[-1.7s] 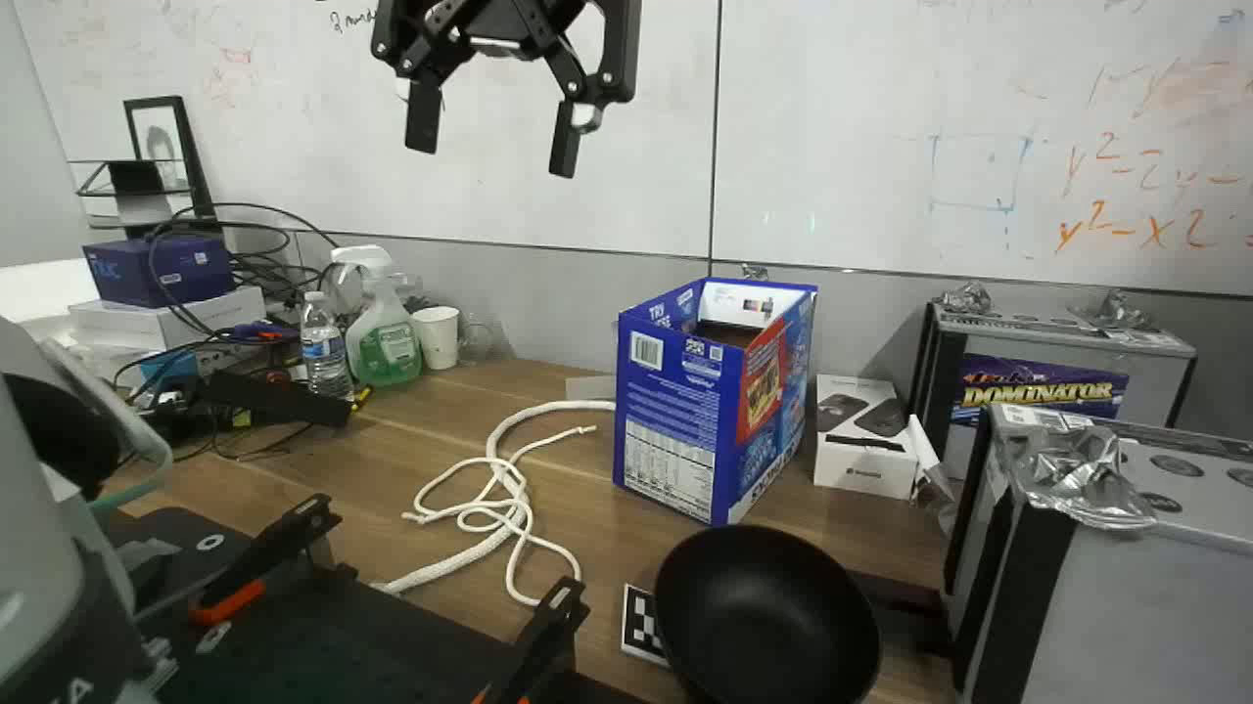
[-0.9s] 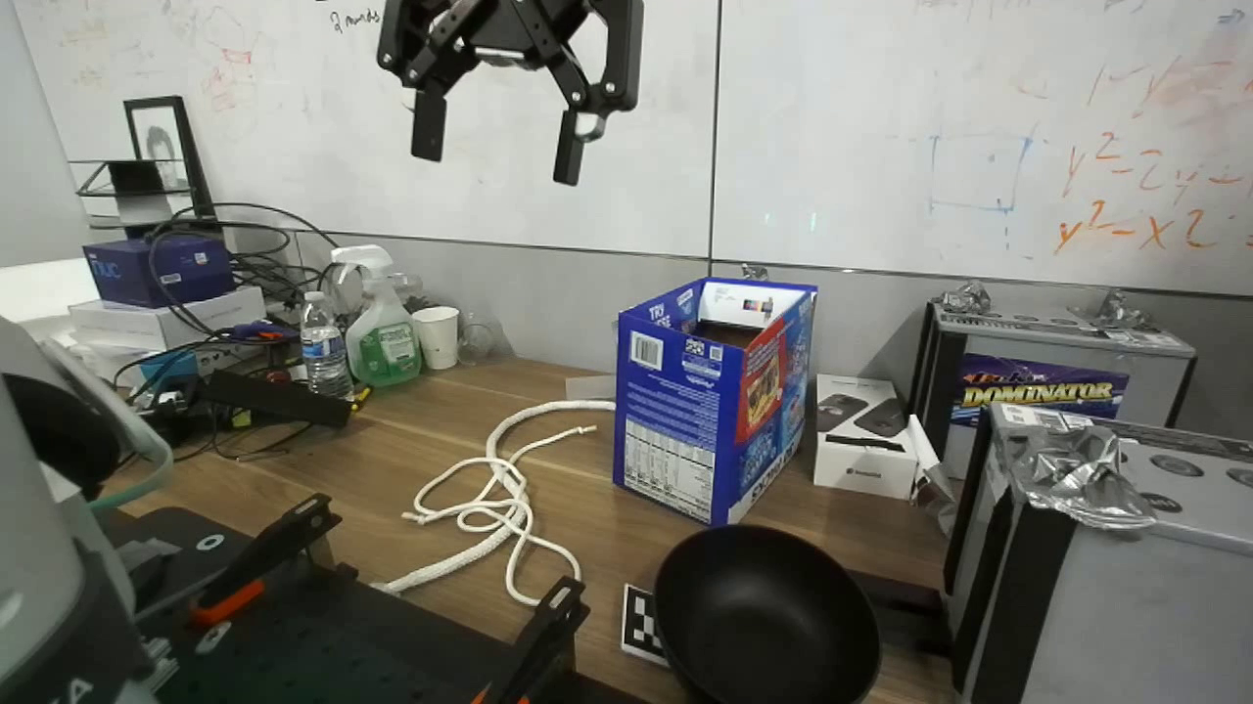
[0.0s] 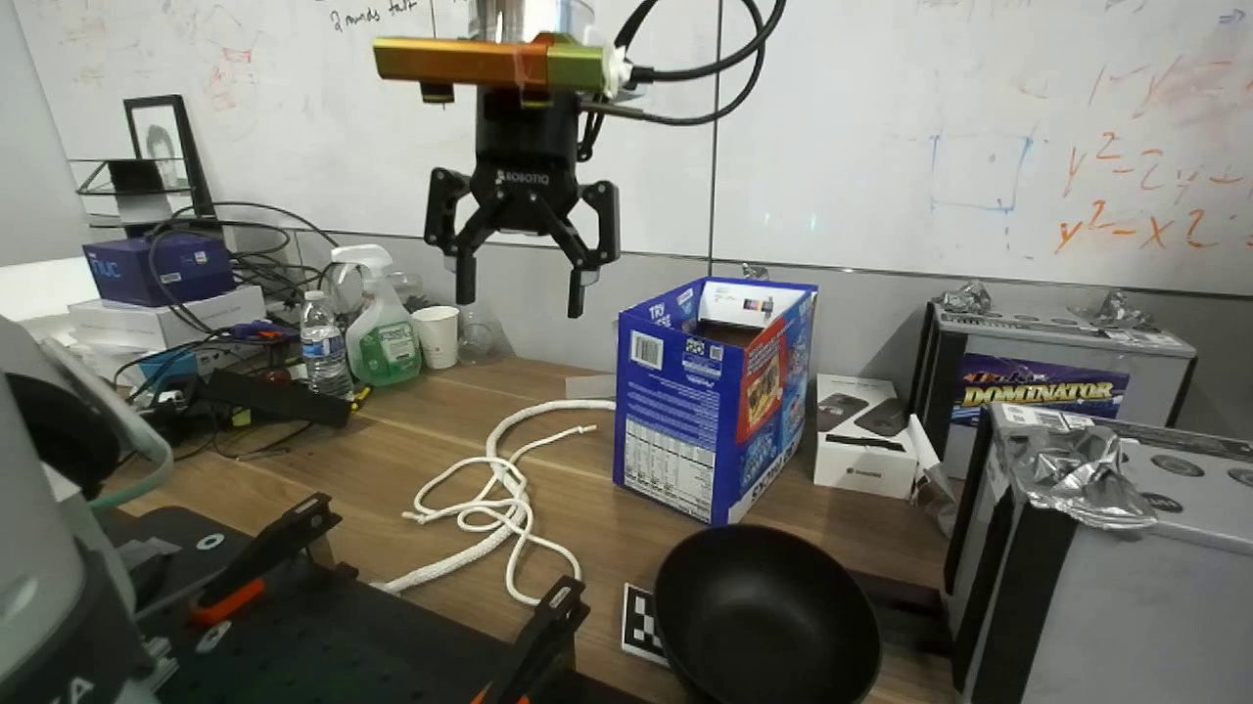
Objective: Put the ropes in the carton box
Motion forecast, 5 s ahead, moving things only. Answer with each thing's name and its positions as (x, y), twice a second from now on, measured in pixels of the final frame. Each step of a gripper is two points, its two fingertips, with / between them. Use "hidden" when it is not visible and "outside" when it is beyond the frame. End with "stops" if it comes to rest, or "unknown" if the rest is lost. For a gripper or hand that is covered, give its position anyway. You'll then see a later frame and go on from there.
gripper: (574, 316)/(473, 307) (541, 392)/(454, 381) (515, 449)/(436, 436) (538, 481)/(465, 472) (550, 508)/(482, 498) (558, 513)/(493, 501) (558, 518)/(493, 506) (557, 521)/(492, 509) (558, 524)/(492, 511) (551, 525)/(501, 514) (535, 524)/(522, 522)

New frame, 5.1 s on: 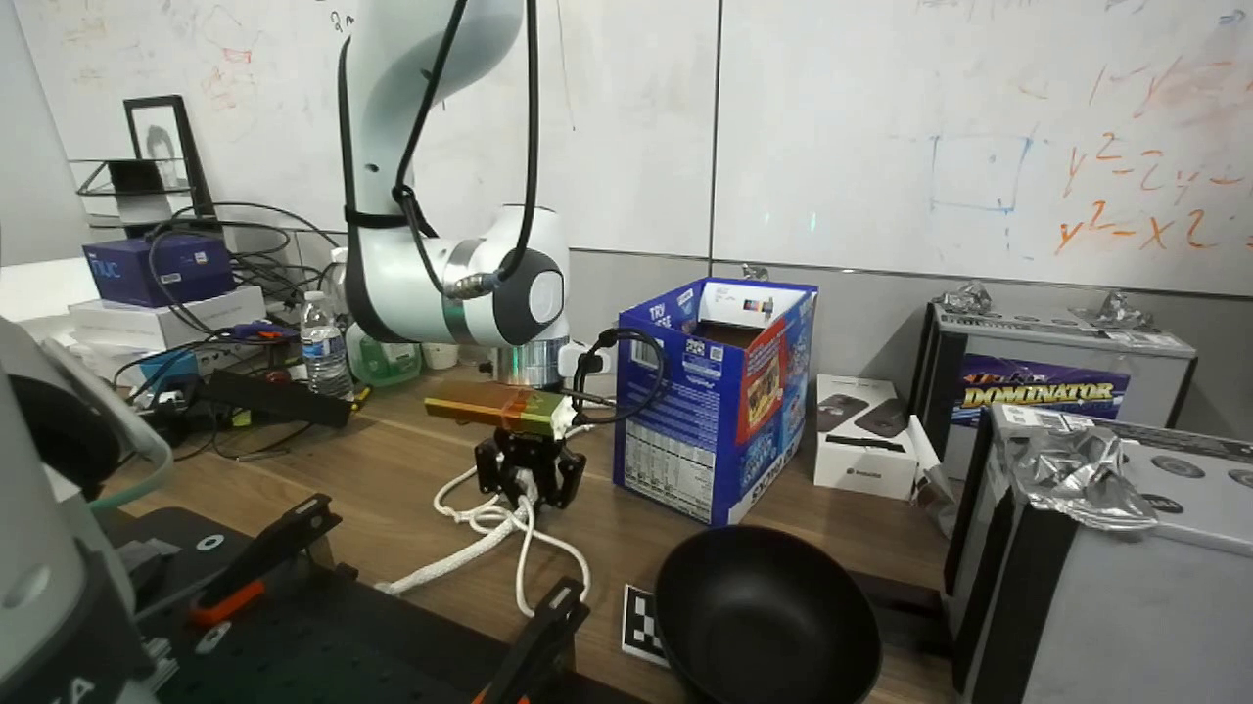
thick white rope: (511, 495) (509, 483) (530, 422) (574, 301) (637, 192) (692, 119) (722, 95) (757, 94) (784, 121) (755, 144) (724, 179)
thin white rope: (515, 514) (517, 506) (543, 428) (578, 276) (639, 117) (700, 16) (732, 21) (762, 40) (791, 65) (766, 93) (737, 137)
gripper: (533, 526)/(526, 524) (529, 518)/(525, 517) (541, 417)/(536, 416) (580, 252)/(576, 252) (642, 53)/(638, 54) outside outside outside outside (786, 21)/(781, 23) (738, 105)/(734, 107)

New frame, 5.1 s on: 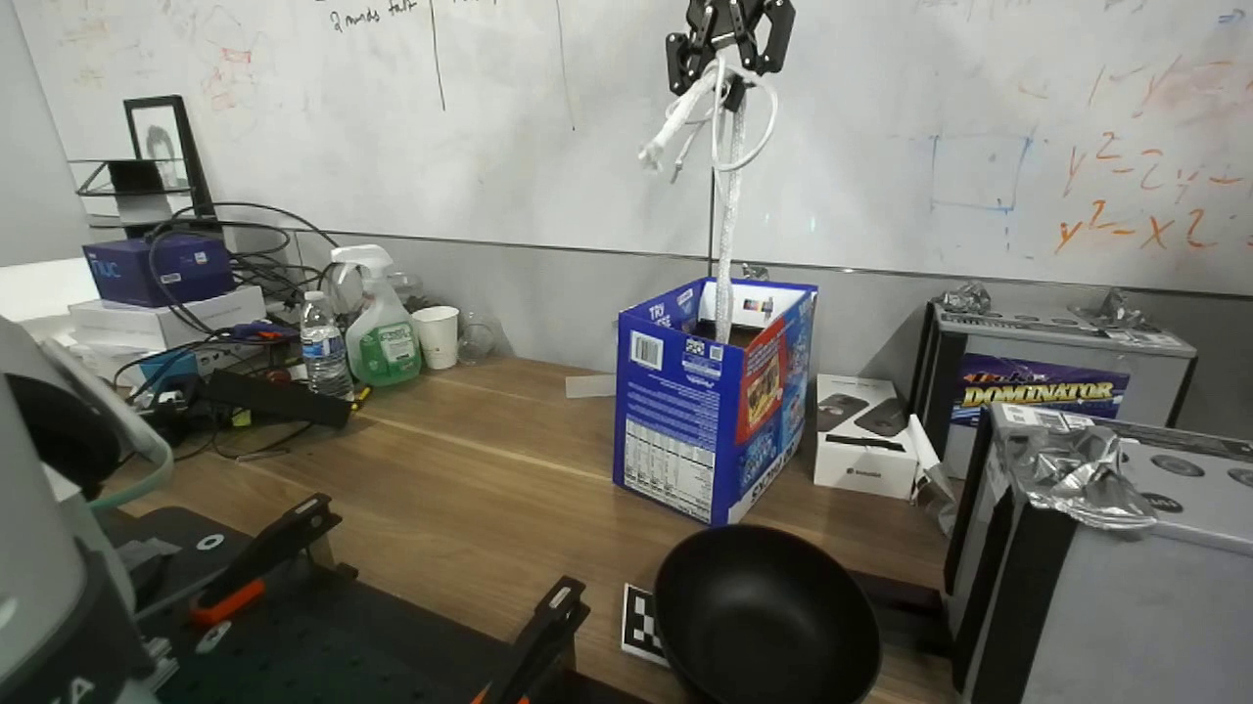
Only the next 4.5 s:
thick white rope: (722, 188) (722, 255) (709, 319) (715, 326) (720, 329) hidden hidden hidden hidden hidden
thin white rope: (734, 149) (732, 234) (720, 305) (729, 310) (734, 311) hidden hidden hidden hidden hidden
gripper: (737, 117)/(733, 118) (735, 214)/(731, 214) (722, 290)/(719, 289) (732, 293)/(729, 292) (737, 296)/(732, 295) (748, 299)/(706, 290) (745, 261)/(676, 249) (708, 207)/(623, 194) (670, 174)/(561, 158) (623, 130)/(495, 114)

